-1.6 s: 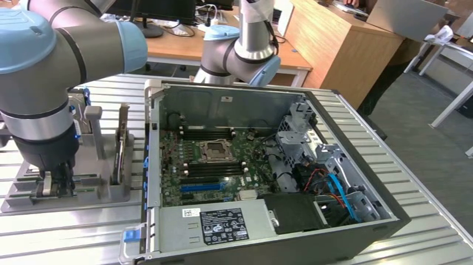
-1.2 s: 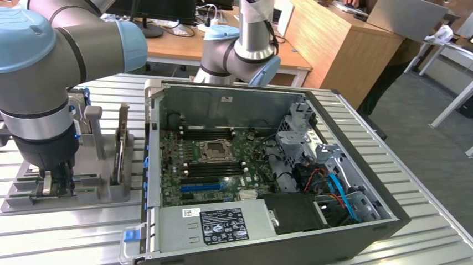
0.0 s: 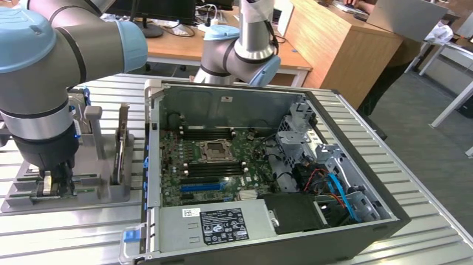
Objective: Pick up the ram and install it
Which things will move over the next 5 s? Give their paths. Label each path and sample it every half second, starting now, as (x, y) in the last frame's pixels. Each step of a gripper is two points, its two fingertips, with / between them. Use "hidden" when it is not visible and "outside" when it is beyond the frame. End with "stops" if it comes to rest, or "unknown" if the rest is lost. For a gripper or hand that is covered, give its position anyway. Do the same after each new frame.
green RAM stick: (52, 196) (52, 196) (52, 196) (52, 196) (51, 193) (50, 190) (49, 186) (47, 182) (45, 177) (44, 172) (41, 166)
black robot gripper: (65, 194)/(66, 192) (65, 194)/(66, 192) (65, 194)/(66, 192) (65, 193)/(66, 191) (64, 190)/(65, 188) (63, 187)/(64, 185) (62, 183)/(62, 181) (60, 179)/(61, 177) (58, 175)/(59, 173) (56, 170)/(57, 168) (54, 164)/(55, 162)

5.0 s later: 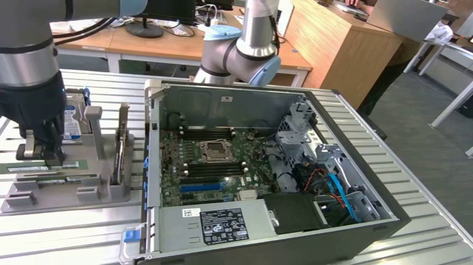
green RAM stick: (41, 166) (40, 160) (38, 154) (36, 148) (34, 141) (33, 135) (31, 129) (29, 123) (27, 116) (25, 111) (24, 108)
black robot gripper: (54, 164)/(55, 162) (52, 158)/(52, 156) (50, 152)/(50, 150) (47, 146)/(48, 144) (44, 140)/(45, 137) (41, 133)/(42, 131) (39, 127)/(40, 125) (36, 121)/(38, 118) (34, 114)/(35, 112) (32, 109)/(33, 107) (31, 106)/(32, 103)

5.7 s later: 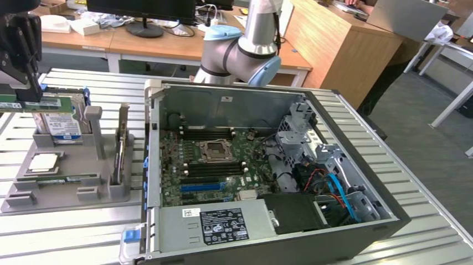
green RAM stick: (22, 104) (23, 104) (27, 104) (33, 104) (40, 104) (48, 105) (56, 105) (65, 105) (74, 105) (84, 105) (94, 106)
black robot gripper: (29, 101)/(30, 99) (30, 101)/(31, 99) (35, 101)/(37, 99) (42, 102)/(44, 99) (51, 102)/(52, 100) (62, 102)/(64, 100) (73, 102)/(75, 100) (83, 103)/(85, 100) (92, 103)/(94, 101) (102, 103)/(103, 101) (111, 104)/(112, 101)

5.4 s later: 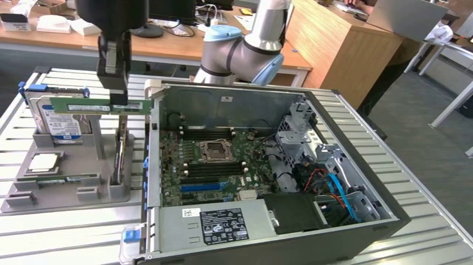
green RAM stick: (101, 106) (111, 107) (122, 107) (132, 107) (142, 108) (152, 108) (162, 108) (172, 109) (183, 109) (190, 109) (199, 109)
black robot gripper: (118, 104)/(119, 102) (129, 105)/(130, 102) (139, 105)/(140, 102) (148, 105)/(149, 103) (158, 105)/(159, 103) (168, 106)/(169, 104) (179, 106)/(179, 104) (189, 106)/(189, 104) (200, 107)/(200, 105) (207, 107)/(207, 105) (216, 108)/(216, 105)

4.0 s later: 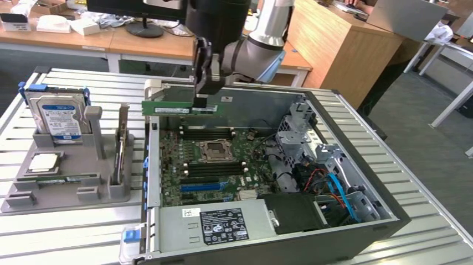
green RAM stick: (183, 109) (190, 109) (199, 109) (207, 110) (216, 110) (224, 111) (231, 111) (234, 111) (235, 111) (234, 109) (233, 107)
black robot gripper: (200, 107)/(200, 105) (207, 107)/(207, 105) (216, 108)/(216, 105) (225, 108)/(225, 106) (234, 109)/(234, 106) (242, 109)/(242, 107) (249, 110)/(249, 107) (252, 110)/(252, 107) (253, 109)/(253, 107) (252, 107)/(252, 105) (251, 105)/(251, 103)

